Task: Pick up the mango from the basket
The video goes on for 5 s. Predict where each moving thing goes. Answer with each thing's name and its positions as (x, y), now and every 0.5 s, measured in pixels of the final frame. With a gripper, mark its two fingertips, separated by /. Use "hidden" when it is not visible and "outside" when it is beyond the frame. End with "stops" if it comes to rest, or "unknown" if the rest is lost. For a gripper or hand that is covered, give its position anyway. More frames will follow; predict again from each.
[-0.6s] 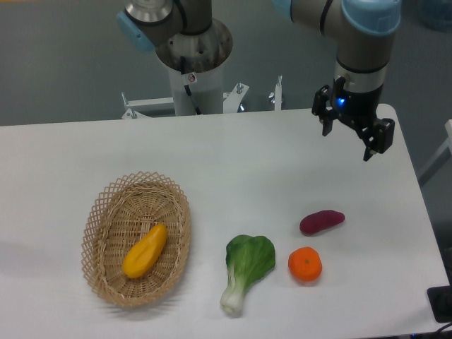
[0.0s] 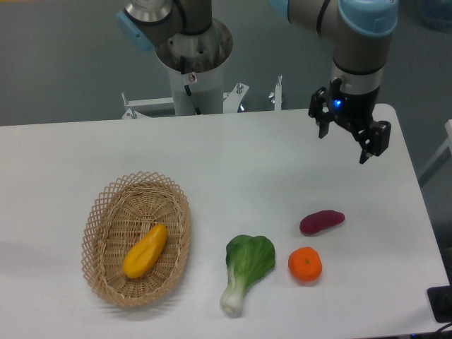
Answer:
yellow mango: (145, 251) (145, 251) (145, 251) (145, 251) (145, 251) (145, 251) (144, 251) (142, 251) (148, 253) (185, 239) (260, 200)
gripper: (363, 159)/(325, 136) (330, 175)/(291, 156) (264, 205)/(224, 189) (200, 236)/(164, 217) (164, 253)/(133, 231) (158, 256)/(127, 234) (158, 258)/(128, 236) (150, 257)/(135, 248) (146, 258)/(133, 249) (188, 252)/(171, 243) (273, 201)/(256, 191)

